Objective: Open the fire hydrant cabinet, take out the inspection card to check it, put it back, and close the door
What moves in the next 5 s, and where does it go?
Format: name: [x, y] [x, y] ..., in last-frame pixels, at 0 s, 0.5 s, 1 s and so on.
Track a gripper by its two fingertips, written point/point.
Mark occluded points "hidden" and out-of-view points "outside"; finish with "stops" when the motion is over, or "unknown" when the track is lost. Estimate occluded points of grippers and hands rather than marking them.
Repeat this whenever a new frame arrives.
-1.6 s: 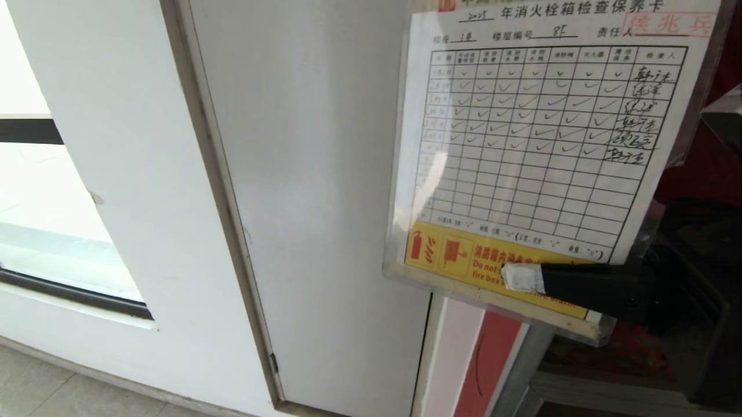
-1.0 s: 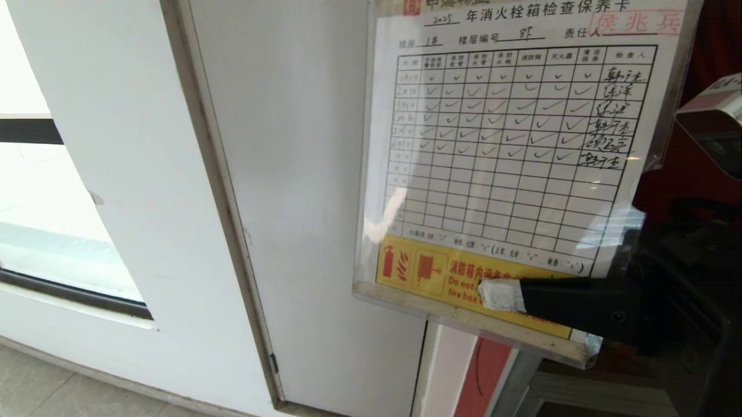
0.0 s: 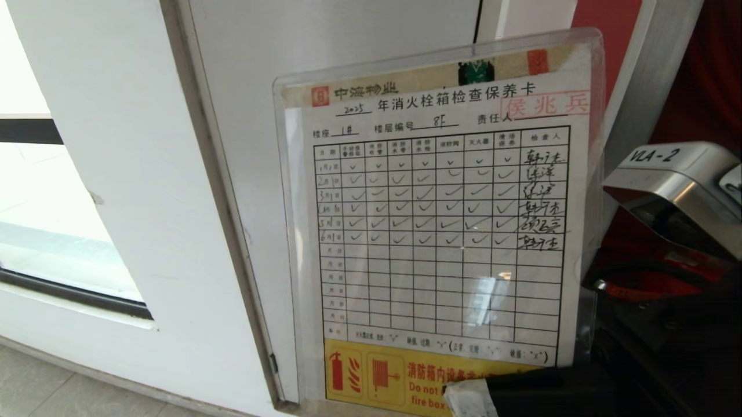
laminated inspection card: [438, 240] [438, 231] [437, 222] [450, 212] [512, 201] [578, 191] [691, 212] [731, 219] hidden [735, 140] [720, 158]
right gripper: [446, 397]/[459, 394] [451, 392]/[463, 388] [456, 387]/[467, 381] [470, 377]/[481, 372] [524, 353]/[535, 348] [583, 331]/[593, 327] [709, 344]/[718, 340] outside outside outside outside

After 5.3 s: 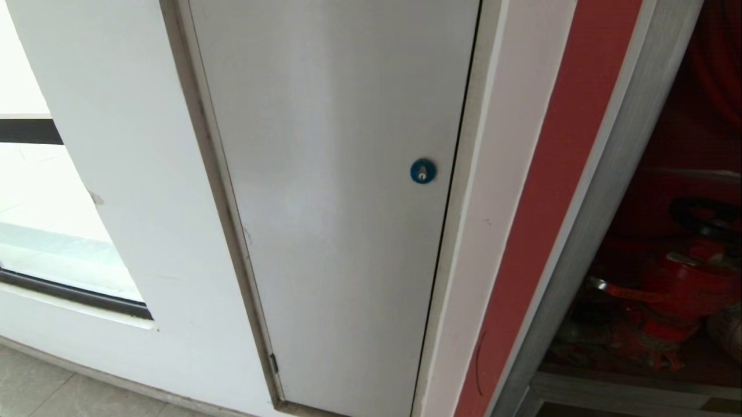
laminated inspection card: [707, 173] [713, 183] [718, 194] [712, 182] [712, 177] [710, 175] [688, 216] [686, 219] [687, 216] [692, 208] [701, 201]

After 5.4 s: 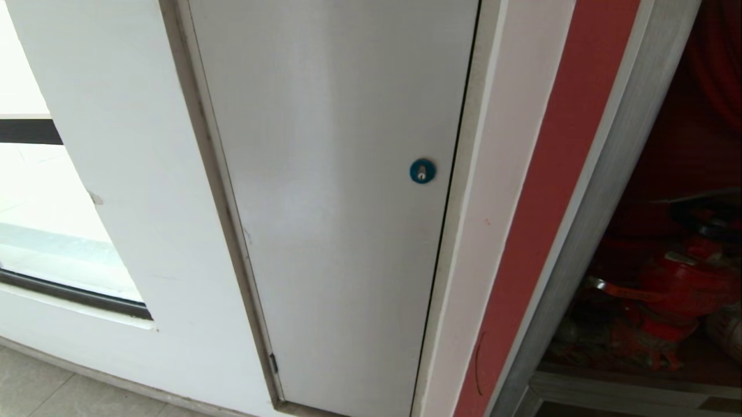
laminated inspection card: [705, 199] [712, 194] [710, 185] [710, 188] [698, 215] stops

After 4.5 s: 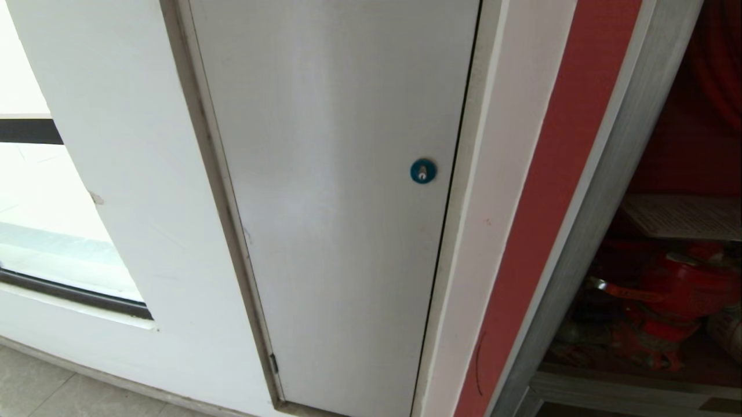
laminated inspection card: [698, 218] [698, 218] [698, 218] [698, 218] [698, 218] [698, 218] [698, 218] [698, 218] [698, 218] [681, 209] [653, 194]

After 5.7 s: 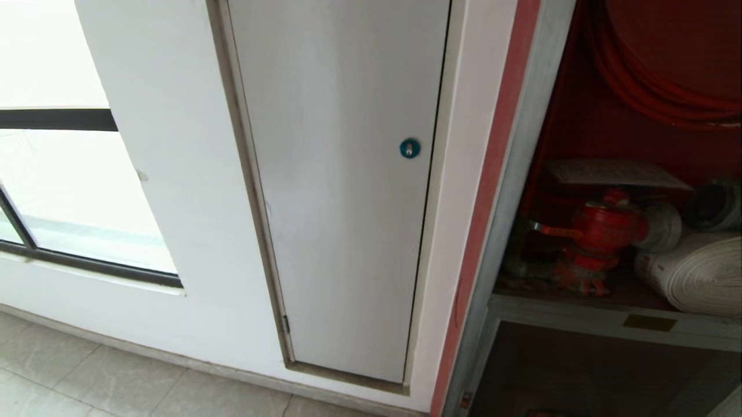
laminated inspection card: [616, 174] [581, 159] [556, 148] [538, 140] stops
metal-framed glass cabinet door: hidden hidden [733, 260] [726, 237] stops

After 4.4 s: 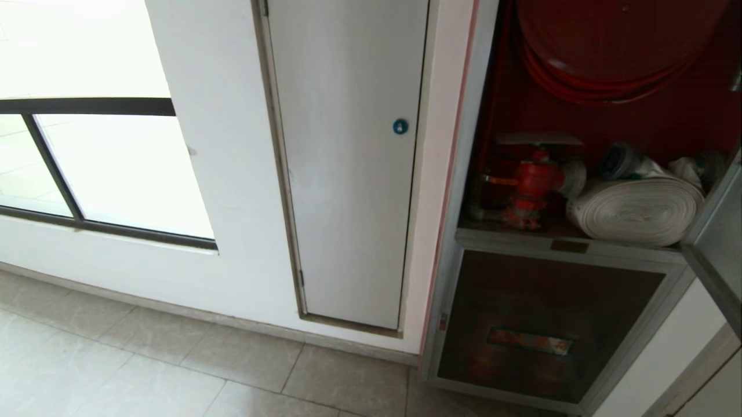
metal-framed glass cabinet door: [726, 237] [726, 237] [726, 237] [726, 237] [726, 237] [726, 238] [726, 244] [727, 253] [727, 257] stops

